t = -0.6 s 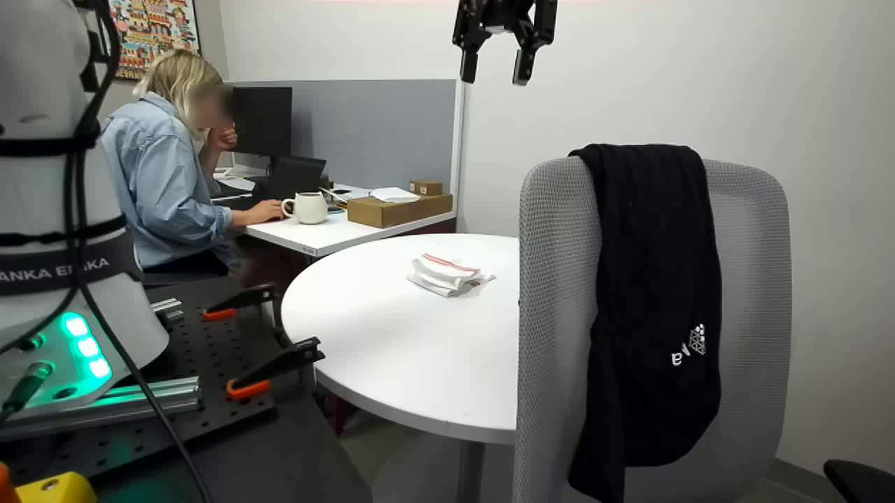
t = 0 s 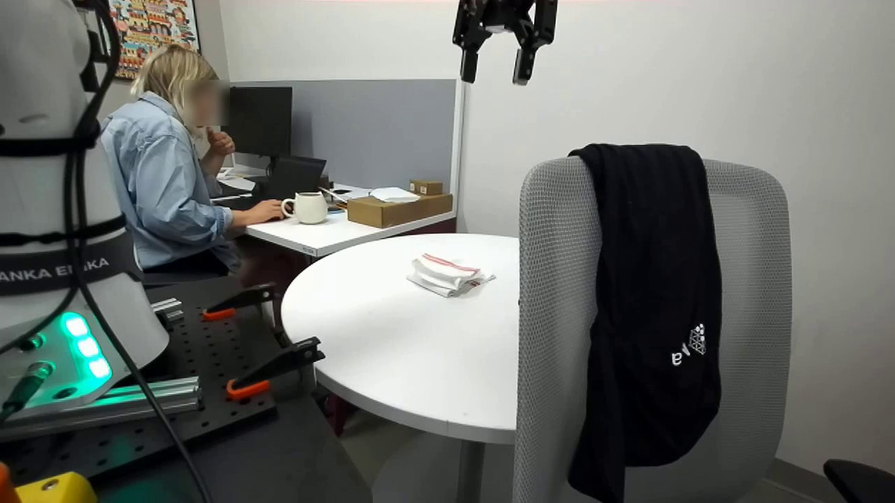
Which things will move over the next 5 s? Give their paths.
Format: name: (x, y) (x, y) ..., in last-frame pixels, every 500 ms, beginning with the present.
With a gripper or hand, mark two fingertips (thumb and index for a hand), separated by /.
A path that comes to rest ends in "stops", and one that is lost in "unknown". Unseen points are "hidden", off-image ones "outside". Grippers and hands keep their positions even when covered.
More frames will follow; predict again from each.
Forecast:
black T-shirt with white logo: (649, 302) (649, 302) (649, 302) (649, 302) (649, 302) (649, 302) (649, 302) (649, 301) (648, 296) (650, 232) (664, 108)
human hand on the left: (210, 131)/(220, 134) (218, 174)/(228, 175) (225, 211)/(235, 211) (207, 217)/(217, 217) (145, 231)/(157, 235) outside outside outside outside outside outside
human hand on the right: (277, 208)/(289, 207) (271, 208)/(283, 208) (265, 208)/(278, 208) (254, 209)/(267, 209) (220, 211)/(238, 214) outside outside outside outside outside outside
gripper: (518, 86)/(470, 85) (518, 86)/(470, 85) (549, 70)/(498, 79) (660, 10)/(594, 52) (685, 86)/(622, 117) (676, 105)/(617, 130) (663, 135)/(608, 155) (645, 153)/(620, 162) (635, 147)/(632, 148) (648, 87)/(645, 89) outside

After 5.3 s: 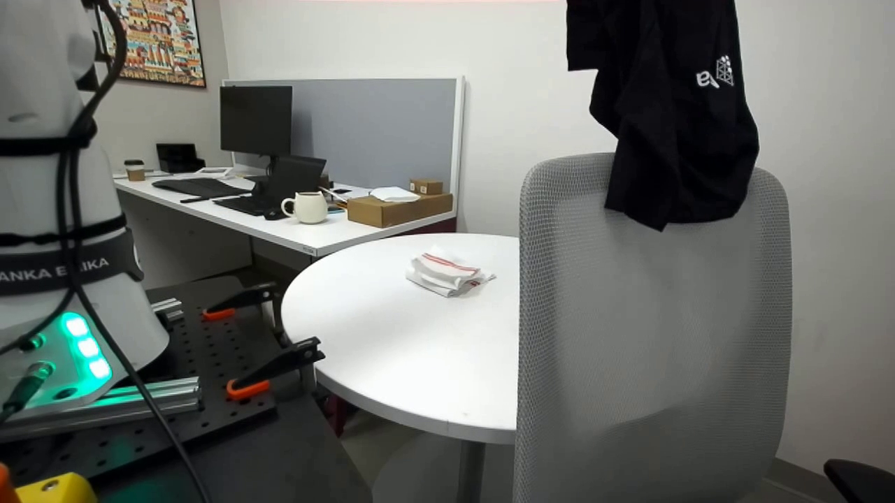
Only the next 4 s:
black T-shirt with white logo: (668, 59) (634, 17) (627, 45) (603, 107) (582, 184) (552, 221) (534, 254) (518, 286) (506, 310)
gripper: outside outside outside outside (614, 52)/(611, 53) (573, 108)/(570, 109) (554, 125)/(527, 134) (559, 105)/(508, 125) (535, 113)/(495, 130)

